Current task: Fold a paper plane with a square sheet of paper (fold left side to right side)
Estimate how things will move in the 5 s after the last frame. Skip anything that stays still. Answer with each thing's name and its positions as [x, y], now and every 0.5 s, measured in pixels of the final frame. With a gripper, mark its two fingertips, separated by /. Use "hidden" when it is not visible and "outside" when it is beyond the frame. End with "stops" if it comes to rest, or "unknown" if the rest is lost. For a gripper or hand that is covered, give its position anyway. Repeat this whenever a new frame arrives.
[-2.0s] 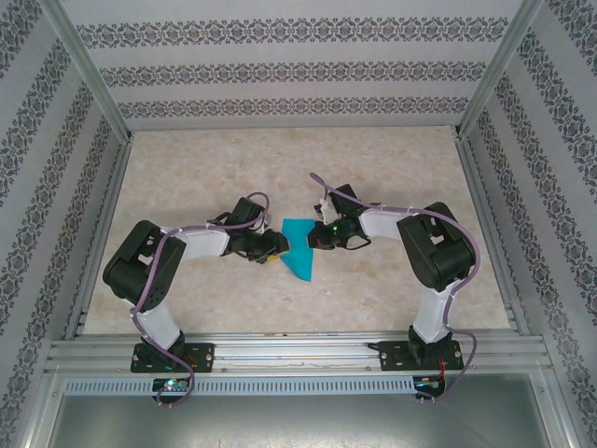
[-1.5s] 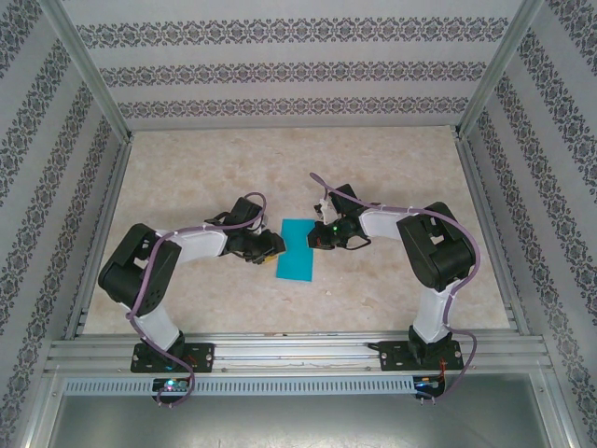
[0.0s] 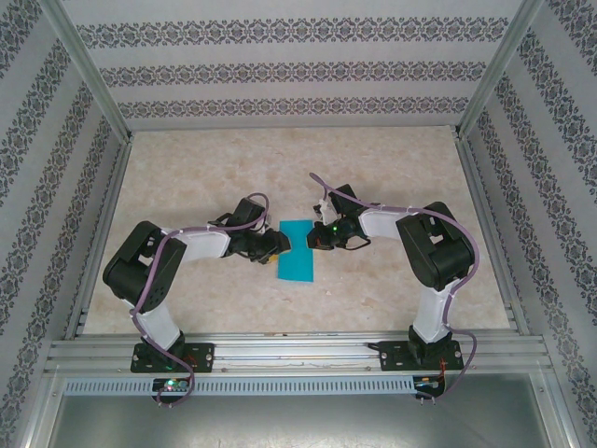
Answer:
robot's left gripper: [281, 255]/[289, 250] [283, 248]/[287, 245] [285, 247]/[285, 247] [285, 248]/[285, 248] [285, 247]/[285, 247] [285, 247]/[286, 247] [279, 250]/[287, 245] [282, 231]/[285, 229] [292, 240]/[293, 239] stops
robot's right gripper: [308, 247]/[308, 247] [308, 247]/[308, 247] [305, 241]/[313, 242] [302, 275]/[315, 266] [288, 287]/[302, 270] [283, 275]/[290, 265] [292, 269]/[292, 269] [290, 269]/[290, 269] [290, 271]/[290, 271] [296, 266]/[296, 266] [301, 258]/[301, 258]

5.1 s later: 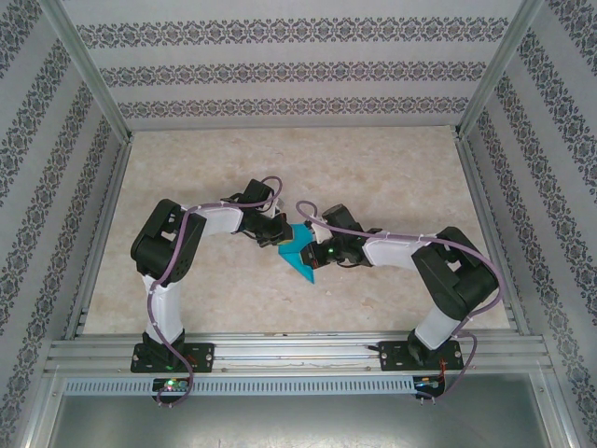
robot's left gripper: [292, 240]/[292, 240] [292, 240]/[292, 240] [292, 240]/[292, 240] [292, 240]/[292, 240] [292, 240]/[292, 240] [292, 240]/[292, 240] [291, 240]/[294, 239] [283, 230]/[285, 229] [297, 254]/[298, 254] [297, 257]/[298, 257] [294, 259]/[295, 258]

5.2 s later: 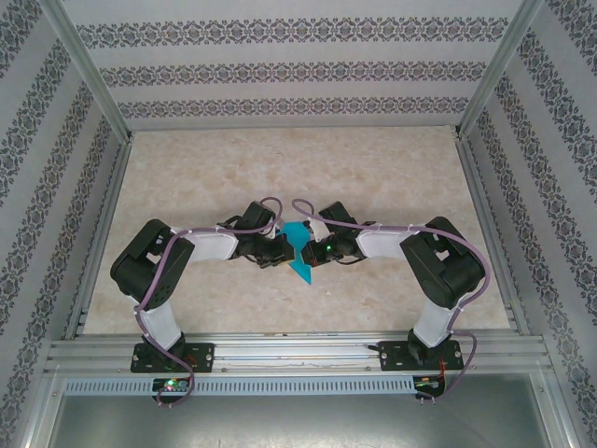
robot's right gripper: [303, 259]/[304, 259] [303, 259]/[304, 259] [302, 255]/[308, 254] [310, 258]/[311, 258] [300, 274]/[300, 274] [302, 277]/[302, 277] [303, 279]/[303, 279] [305, 281]/[305, 281] [309, 287]/[309, 287] [303, 275]/[303, 275] [302, 276]/[302, 276]

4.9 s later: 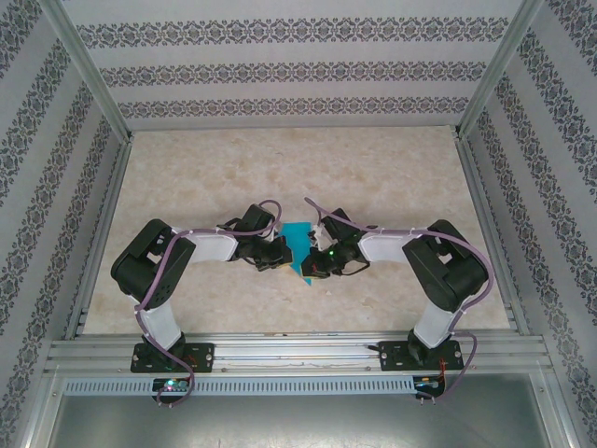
robot's left gripper: [291, 262]/[292, 262] [290, 263]/[291, 263] [299, 264]/[300, 264] [299, 264]/[299, 264] [292, 257]/[292, 257] [273, 242]/[273, 242] [289, 245]/[289, 245] [293, 257]/[293, 257] stops

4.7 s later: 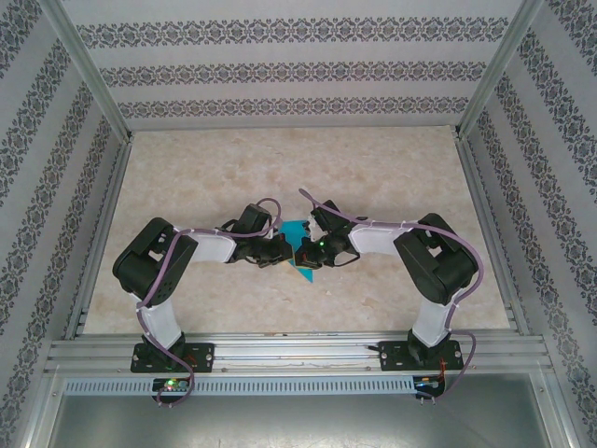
robot's left gripper: [293, 257]/[293, 257] [293, 257]/[293, 257] [293, 257]/[293, 257] [294, 257]/[294, 257] [292, 242]/[299, 239] [259, 233]/[269, 228] [262, 241]/[274, 235] [279, 236]/[287, 229] [287, 232]/[293, 228] [292, 229]/[297, 225] [294, 227]/[298, 224]
robot's right gripper: [296, 266]/[296, 266] [296, 267]/[296, 267] [301, 272]/[301, 272] [311, 283]/[311, 283] [321, 255]/[331, 257] [305, 249]/[315, 250] [307, 247]/[307, 247] [309, 244]/[309, 244] [310, 241]/[319, 241] [309, 257]/[323, 251] [300, 263]/[315, 255]

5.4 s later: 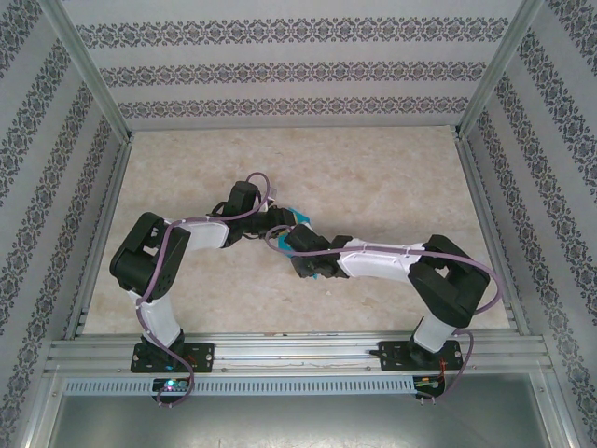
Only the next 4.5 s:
robot's left gripper: [294, 226]/[298, 223] [293, 225]/[297, 222] [262, 220]/[268, 214] [250, 235]/[257, 229] [261, 241]/[269, 235] [280, 244]/[288, 239] [290, 243]/[299, 238] stops
robot's right gripper: [301, 263]/[313, 256] [305, 261]/[310, 258] [307, 260]/[307, 260] [305, 262]/[305, 262] [302, 262]/[302, 262] [301, 264]/[301, 264] [301, 264]/[301, 264] [300, 264]/[301, 264] [298, 262]/[302, 263] [306, 248]/[313, 250]

